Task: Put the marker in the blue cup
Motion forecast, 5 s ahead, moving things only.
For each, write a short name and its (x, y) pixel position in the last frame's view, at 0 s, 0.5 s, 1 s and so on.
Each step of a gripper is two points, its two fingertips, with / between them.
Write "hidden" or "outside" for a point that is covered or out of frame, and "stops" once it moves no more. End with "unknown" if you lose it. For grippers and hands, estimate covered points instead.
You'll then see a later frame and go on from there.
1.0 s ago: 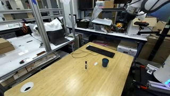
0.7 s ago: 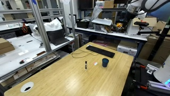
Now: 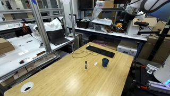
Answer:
gripper: (124, 28)/(122, 31) (117, 33)/(118, 37) (108, 37)/(112, 42) (103, 41)/(107, 45) (103, 42)/(107, 46) (96, 49)/(100, 54) (90, 53)/(92, 58) (86, 57)/(87, 61) (85, 60)/(86, 65) (86, 62)/(87, 66) (86, 64)/(86, 66)

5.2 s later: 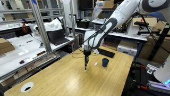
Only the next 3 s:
black and white marker: (86, 67) (86, 58) (95, 53) (100, 54) (104, 55) (107, 57) (107, 60)
gripper: (86, 65)/(86, 65) (85, 56)/(86, 57) (95, 51)/(95, 52) (105, 52)/(105, 52) (108, 54)/(108, 55) (107, 55)/(106, 56) (106, 55)/(106, 58)

